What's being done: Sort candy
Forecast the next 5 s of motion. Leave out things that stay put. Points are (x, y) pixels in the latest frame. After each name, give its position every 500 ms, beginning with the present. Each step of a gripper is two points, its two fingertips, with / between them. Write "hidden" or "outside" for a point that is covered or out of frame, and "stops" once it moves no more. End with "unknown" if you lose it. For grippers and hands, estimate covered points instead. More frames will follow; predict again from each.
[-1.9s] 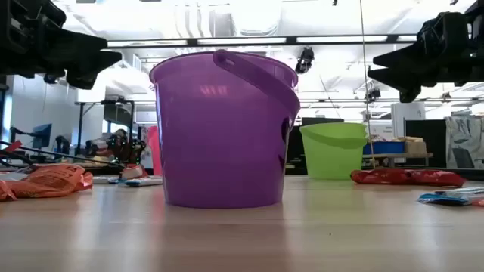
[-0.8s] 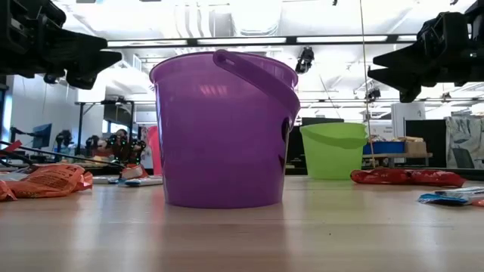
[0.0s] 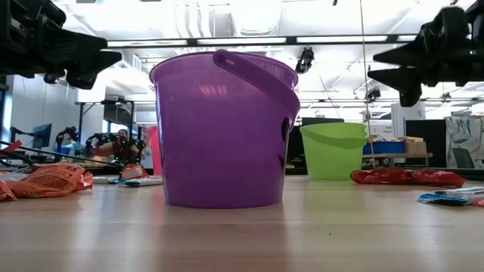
red candy packet: (434, 178) (434, 178) (434, 178) (434, 178) (434, 178) (434, 178) (434, 178) (435, 178) (434, 166) (357, 76) (288, 22)
robot's left gripper: (119, 56)/(106, 45) (119, 56)/(106, 45) (117, 22)/outside (129, 15)/outside outside outside outside outside outside outside (145, 15)/outside
robot's right gripper: (370, 71)/(366, 84) (363, 49)/(366, 64) (372, 71)/(385, 82) (399, 80)/(413, 86) (399, 92)/(412, 96) (406, 103)/(418, 106) (424, 139)/(436, 141) (439, 177)/(451, 178) (449, 170)/(450, 170) (355, 79)/(356, 80) outside

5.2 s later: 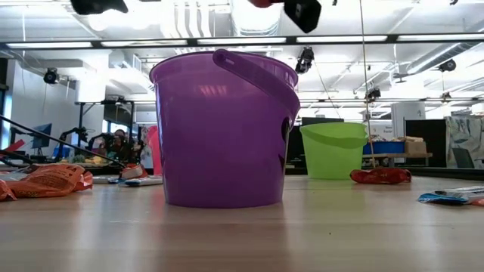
red candy packet: (261, 0) (218, 20) hidden hidden hidden hidden hidden hidden hidden hidden hidden
orange candy packet: (47, 181) (47, 181) (47, 181) (47, 181) (47, 181) (47, 181) (47, 181) (47, 181) (46, 182) (56, 182) (83, 179)
robot's left gripper: (124, 10)/outside outside outside (61, 37)/(36, 12) (27, 107)/(10, 96) (51, 135)/(26, 127) (59, 157)/(37, 157) (57, 166)/(42, 167) (53, 169)/(43, 169) (40, 175)/(38, 175) (61, 119)/(61, 119)
robot's right gripper: outside/(251, 0) (222, 29)/(224, 37) (235, 25)/(241, 44) (267, 12)/(271, 26) (280, 0)/(282, 12) (278, 2)/(281, 14) (279, 3)/(282, 15) (282, 7)/(285, 19) (284, 9)/(287, 20) stops

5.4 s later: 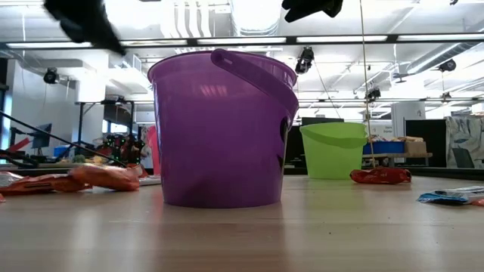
orange candy packet: (105, 177) (106, 178) (106, 178) (106, 177) (107, 176) (120, 151) (141, 109) (157, 76) hidden hidden hidden
robot's left gripper: (126, 51)/(126, 51) (107, 69)/(107, 68) (109, 121)/(106, 113) (110, 169)/(108, 165) (114, 173)/(113, 172) (122, 153)/(122, 153) (141, 79)/(141, 79) (165, 74)/(165, 74) (169, 108)/(169, 108) (177, 121)/(177, 121) (176, 121)/(178, 121)
robot's right gripper: (284, 10)/(287, 21) (284, 10)/(287, 21) (284, 10)/(287, 21) (284, 10)/(287, 22) (284, 12)/(287, 23) (284, 12)/(287, 23) (283, 16)/(286, 26) (281, 18)/(286, 28) (280, 21)/(285, 31) stops

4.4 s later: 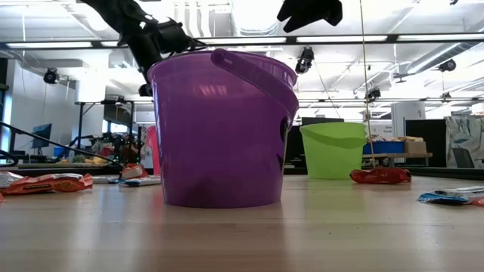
blue and silver candy bar: (458, 196) (458, 196) (458, 196) (458, 196) (458, 196) (458, 196) (458, 195) (456, 195) (443, 174) (363, 120) (317, 96)
robot's left gripper: (177, 119)/(177, 119) (177, 121)/(177, 121) (174, 115)/(178, 114) (173, 64)/(176, 60) (170, 10)/(172, 1) (171, 5)/outside (171, 7)/outside (172, 6)/outside stops
robot's right gripper: (280, 22)/(285, 31) (279, 22)/(286, 33) (295, 38)/(303, 48) (375, 59)/(376, 69) (474, 108)/(443, 118) outside/(460, 161) outside/(461, 190) outside/(471, 207) (477, 185)/(465, 185) (344, 99)/(344, 102) (318, 90)/(320, 90)

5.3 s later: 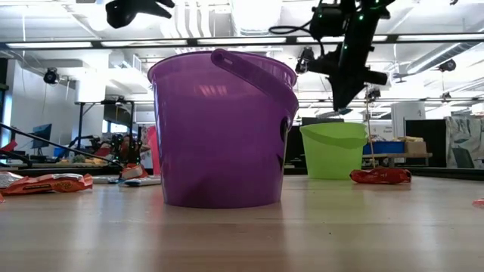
red candy packet: (380, 176) (380, 176) (380, 176) (380, 176) (380, 176) (380, 176) (380, 176) (380, 175) (304, 73) (260, 27) (237, 18)
robot's left gripper: (169, 16)/(172, 8) (141, 43)/(144, 36) (113, 34)/(115, 24) (86, 41)/(88, 30) (60, 77)/(62, 71) (63, 75)/(65, 69) (73, 77)/(75, 72) (74, 77)/(76, 72) (74, 77)/(76, 72) (75, 76)/(77, 71) (101, 75)/(103, 70)
robot's right gripper: (336, 110)/(339, 110) (334, 114)/(340, 114) (326, 101)/(338, 104) (317, 78)/(328, 87) (358, 89)/(370, 95) (382, 141)/(394, 145) (383, 167)/(391, 170) (386, 176)/(388, 176) (314, 95)/(315, 96) outside (236, 4)/(236, 6)

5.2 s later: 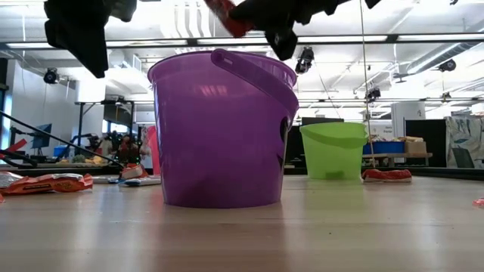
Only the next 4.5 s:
blue and silver candy bar: (144, 181) (144, 181) (144, 181) (144, 181) (144, 181) (144, 181) (143, 181) (142, 181) (137, 167) (141, 118)
robot's left gripper: (100, 76)/(103, 71) (100, 76)/(102, 71) (125, 80)/(128, 75) (156, 115)/(157, 115) (152, 146)/(152, 146) (142, 163)/(152, 161) (141, 177)/(153, 177) (143, 184)/(149, 185) (138, 170)/(143, 170) (146, 103)/(149, 98)
robot's right gripper: (231, 19)/(231, 23) (229, 25)/(230, 40) (237, 1)/(239, 19) (237, 1)/(239, 19) (237, 3)/(240, 21) (239, 7)/(241, 23) (239, 10)/(242, 26) stops

